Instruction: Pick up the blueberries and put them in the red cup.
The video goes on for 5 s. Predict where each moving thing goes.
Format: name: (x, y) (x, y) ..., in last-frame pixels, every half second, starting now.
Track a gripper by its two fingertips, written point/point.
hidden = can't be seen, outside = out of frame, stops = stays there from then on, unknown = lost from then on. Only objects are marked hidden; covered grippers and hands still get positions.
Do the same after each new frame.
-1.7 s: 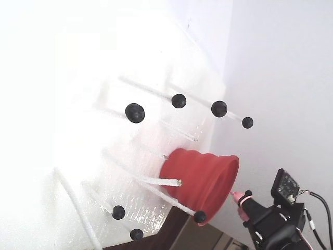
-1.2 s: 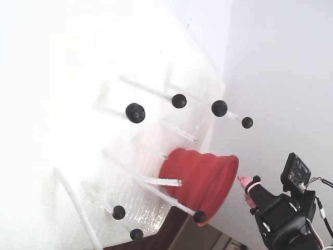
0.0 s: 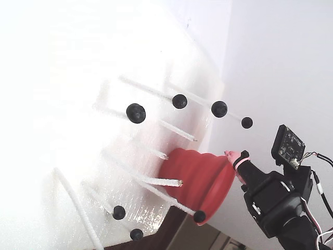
black gripper with pink tips: (225, 153)/(235, 170) (230, 141)/(239, 157) (234, 130)/(242, 144) (236, 120)/(245, 133) (235, 117)/(244, 130) (234, 115)/(243, 128) (234, 114)/(242, 126) (234, 115)/(242, 125) (233, 119)/(241, 129) (242, 121)/(250, 131) (238, 130)/(247, 141)

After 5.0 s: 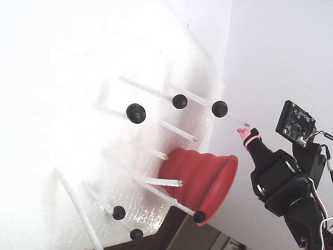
black gripper with pink tips: (238, 130)/(247, 141) (245, 151)/(252, 162) (247, 171)/(254, 183) (244, 188)/(250, 202) (245, 196)/(249, 211) (243, 195)/(246, 212) (241, 194)/(244, 213) (243, 197)/(245, 217) (236, 208)/(238, 227) (225, 212)/(229, 231) (215, 214)/(219, 232)

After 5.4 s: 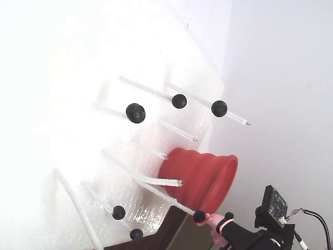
black gripper with pink tips: (206, 216)/(212, 234) (196, 214)/(203, 232) (187, 211)/(195, 230) (185, 207)/(194, 225) (186, 208)/(194, 223) (189, 208)/(196, 221) (198, 207)/(205, 220) (211, 206)/(217, 219) (221, 205)/(227, 218) (228, 202)/(234, 215) (233, 197)/(238, 212)

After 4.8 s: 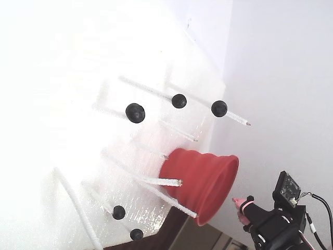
black gripper with pink tips: (233, 199)/(238, 213) (232, 194)/(238, 210) (232, 191)/(238, 209) (228, 189)/(235, 206) (220, 184)/(230, 199) (214, 177)/(229, 190) (209, 171)/(229, 180) (203, 165)/(229, 171) (199, 154)/(223, 155) (203, 135)/(230, 139) (202, 121)/(229, 125)

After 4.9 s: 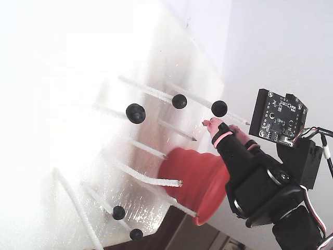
blueberry: (219, 109) (219, 108) (219, 108) (218, 109) (219, 110) (222, 110) (225, 111) (228, 118) (231, 134) hidden hidden
black gripper with pink tips: (203, 123)/(230, 127) (199, 115)/(227, 119) (198, 108)/(227, 112) (196, 104)/(226, 108) (196, 103)/(224, 107) (200, 104)/(227, 108) (204, 105)/(230, 109) (208, 112)/(234, 116) (212, 128)/(237, 132) (223, 145)/(245, 151) (232, 162)/(250, 170)

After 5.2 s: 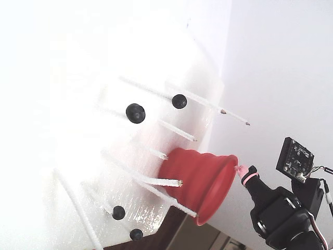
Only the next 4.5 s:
black gripper with pink tips: (235, 168)/(250, 178) (247, 181)/(257, 196) (245, 190)/(251, 205) (243, 190)/(250, 207) (242, 190)/(249, 208) (238, 196)/(244, 213) (227, 203)/(234, 219) (214, 212)/(222, 229) (195, 227)/(204, 244) (179, 238)/(189, 249)

